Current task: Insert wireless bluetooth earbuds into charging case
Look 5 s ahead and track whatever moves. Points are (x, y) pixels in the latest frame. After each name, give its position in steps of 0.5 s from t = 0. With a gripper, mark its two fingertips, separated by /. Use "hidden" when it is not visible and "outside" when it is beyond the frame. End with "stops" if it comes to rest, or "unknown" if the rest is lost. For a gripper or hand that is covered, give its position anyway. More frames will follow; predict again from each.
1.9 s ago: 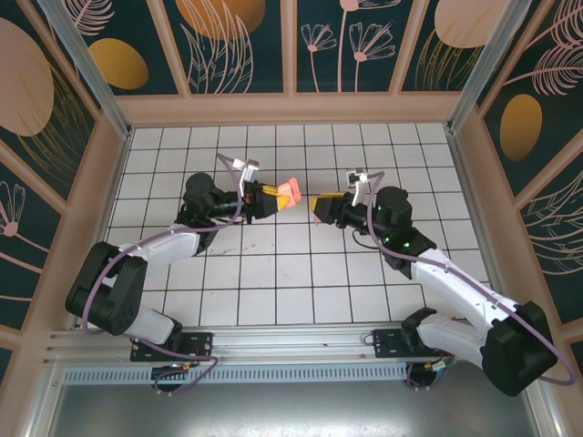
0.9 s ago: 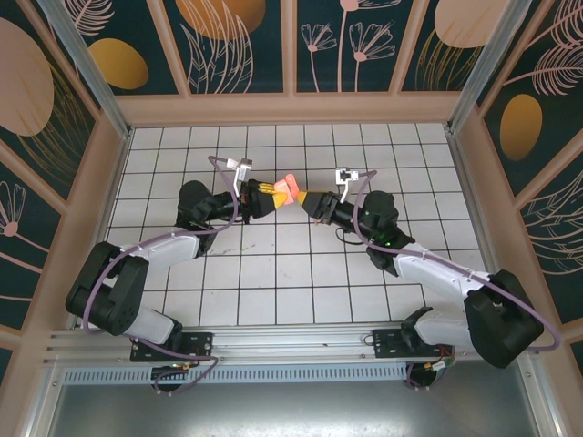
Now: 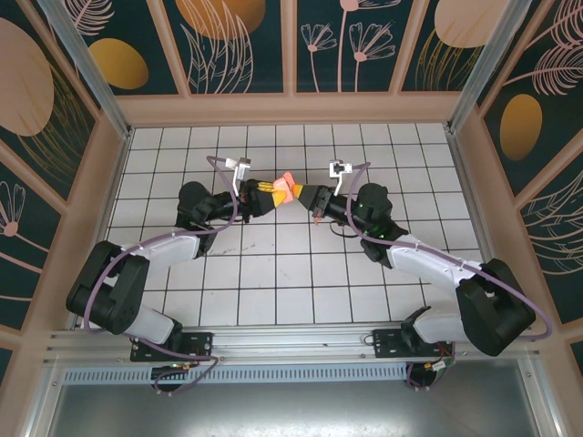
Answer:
pink charging case: (285, 188) (293, 176) (317, 169) (313, 194) (304, 195) (298, 195) (298, 193) (297, 192) (282, 169) (252, 157) (242, 159)
robot's left gripper: (286, 190)/(286, 193) (284, 184)/(288, 193) (286, 160)/(296, 175) (294, 178)/(300, 192) (295, 193)/(298, 204) (296, 196)/(298, 206) (298, 196)/(299, 202) (299, 197)/(300, 200) (284, 171)/(286, 176) (255, 158)/(260, 163) (241, 158)/(247, 162)
robot's right gripper: (295, 187)/(295, 187) (298, 179)/(298, 179) (330, 169)/(330, 169) (324, 191)/(324, 191) (311, 194)/(311, 194) (308, 193)/(308, 192) (306, 190)/(306, 190) (305, 187)/(311, 183) (323, 178)/(342, 169) (338, 173)/(372, 173) (334, 177)/(363, 177)

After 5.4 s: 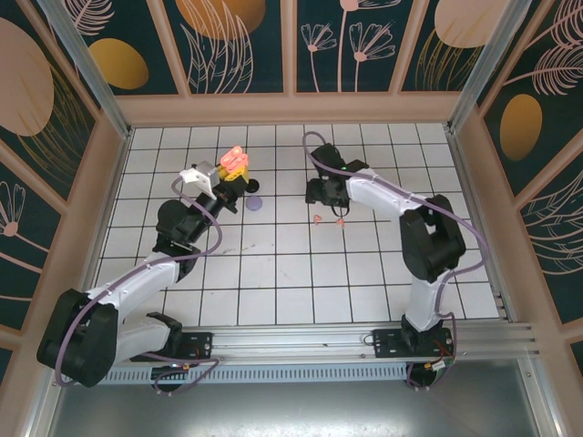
pink charging case: (234, 161) (239, 163) (240, 165) (241, 165) (241, 166) (242, 166) (243, 166) (244, 167) (244, 167) (246, 168) (249, 170)
robot's left gripper: (238, 162)/(244, 165) (243, 165)/(249, 169) (244, 166)/(250, 169) (245, 166)/(251, 170) (245, 167)/(251, 170) (245, 167)/(251, 170) (247, 167)/(253, 171) (247, 168)/(253, 171) stops
robot's right gripper: (314, 197)/(336, 198) (311, 212)/(328, 213) (311, 214)/(325, 215) (311, 216)/(323, 217) (312, 215)/(322, 216) (312, 215)/(318, 216) (308, 215)/(319, 215) (306, 216)/(319, 217) (308, 218)/(318, 219) (309, 219)/(315, 219) (312, 207)/(318, 207)

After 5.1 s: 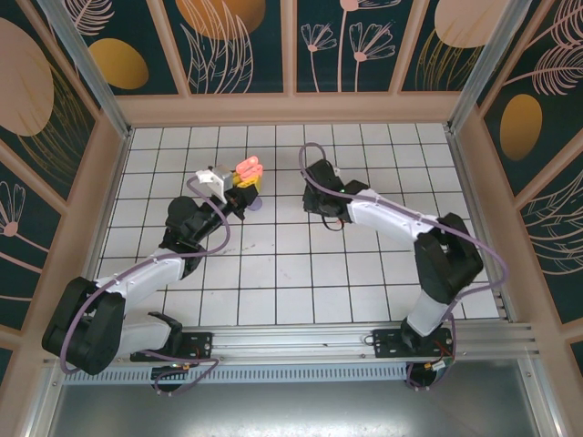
pink charging case: (250, 170) (254, 176) (271, 179) (280, 169) (282, 168) (285, 168) (285, 167) (285, 166) (286, 167) (288, 170) (289, 171)
robot's left gripper: (253, 171)/(258, 175) (258, 177)/(263, 182) (274, 179)/(280, 184) (281, 169)/(288, 174) (286, 167)/(292, 173) (289, 168)/(296, 174) stops
robot's right gripper: (312, 200)/(318, 201) (309, 163)/(316, 163) (305, 155)/(312, 153) (298, 165)/(304, 161) (286, 168)/(292, 164) (283, 169)/(289, 165) (283, 168)/(289, 164) (282, 164)/(288, 161) (282, 162)/(289, 159) (285, 159)/(292, 156) (287, 158)/(293, 155)

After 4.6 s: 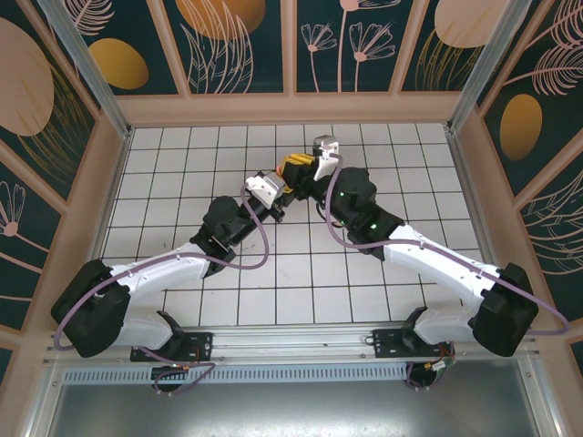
pink charging case: (288, 170) (284, 170) (259, 167) (250, 161) (249, 156) (249, 156) (249, 152) (253, 147) (259, 149) stops
robot's left gripper: (292, 172)/(299, 177) (290, 168)/(297, 173) (267, 176)/(274, 180) (253, 163)/(260, 165) (250, 158)/(257, 160) (250, 158)/(257, 161) (250, 158)/(257, 160) (255, 148)/(262, 150) (261, 151)/(268, 154) stops
robot's right gripper: (285, 159)/(292, 156) (288, 155)/(295, 153) (306, 155)/(313, 154) (310, 209)/(316, 210) (314, 231)/(321, 233) (318, 241)/(326, 243) (310, 238)/(325, 241) (312, 239)/(325, 242) stops

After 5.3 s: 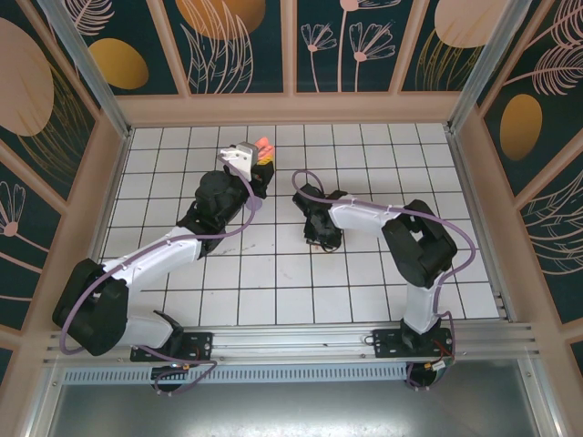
pink charging case: (262, 151) (258, 156) (262, 161) (274, 161) (286, 162) (288, 164) stops
robot's left gripper: (264, 152)/(271, 154) (257, 160)/(264, 162) (265, 169)/(271, 174) (278, 181)/(284, 187) (291, 162)/(296, 168) (293, 164)/(298, 169) stops
robot's right gripper: (316, 242)/(324, 243) (317, 236)/(324, 237) (313, 189)/(320, 190) (307, 145)/(316, 146) (299, 149)/(308, 148) (290, 153)/(297, 151) (285, 158)/(292, 156) (287, 156)/(294, 155) (287, 156)/(294, 155) (285, 160)/(292, 158) (284, 163)/(292, 161)

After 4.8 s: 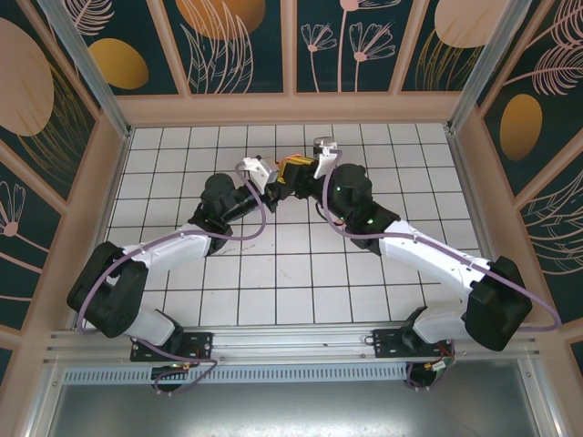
pink charging case: (291, 167) (290, 167) (290, 168) (288, 168) (282, 167) (277, 169) (272, 172) stops
pink earbud: hidden hidden hidden hidden (287, 168) (284, 170) (279, 173) stops
robot's left gripper: (294, 167)/(299, 173) (294, 169)/(298, 174) (294, 169)/(298, 174) (293, 169)/(298, 174) (285, 163)/(290, 169) (278, 173)/(283, 179) (275, 173)/(280, 179) stops
robot's right gripper: (285, 162)/(291, 160) (281, 164)/(292, 161) (279, 161)/(295, 158) (279, 158)/(297, 156) (306, 152)/(324, 152) (335, 185)/(354, 188) (339, 217)/(356, 220) (329, 220)/(345, 221) (326, 219)/(343, 220) (328, 210)/(344, 211) (327, 215)/(341, 215)

